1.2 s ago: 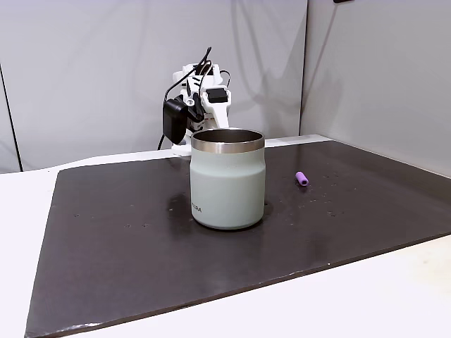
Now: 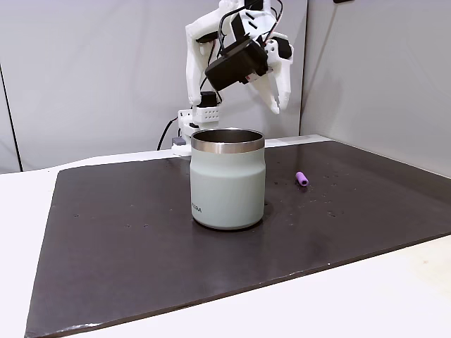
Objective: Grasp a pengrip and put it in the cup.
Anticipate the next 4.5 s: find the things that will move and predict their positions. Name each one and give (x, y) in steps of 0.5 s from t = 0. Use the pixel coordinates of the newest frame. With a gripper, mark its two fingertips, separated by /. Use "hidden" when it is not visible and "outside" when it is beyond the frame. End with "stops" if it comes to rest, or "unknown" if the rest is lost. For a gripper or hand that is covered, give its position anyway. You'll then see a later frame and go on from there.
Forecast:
purple pen grip: (302, 179) (302, 179) (302, 179) (302, 179) (302, 179) (295, 181) (289, 129) (252, 85) (217, 78) hidden
white robot gripper: (276, 113)/(283, 109) (280, 131)/(294, 129) (284, 148)/(305, 149) (288, 165)/(316, 169) (289, 178)/(310, 182) (288, 181)/(301, 183) (284, 131)/(296, 132) (249, 88)/(259, 86) (215, 87)/(227, 80) (223, 98)/(246, 84)

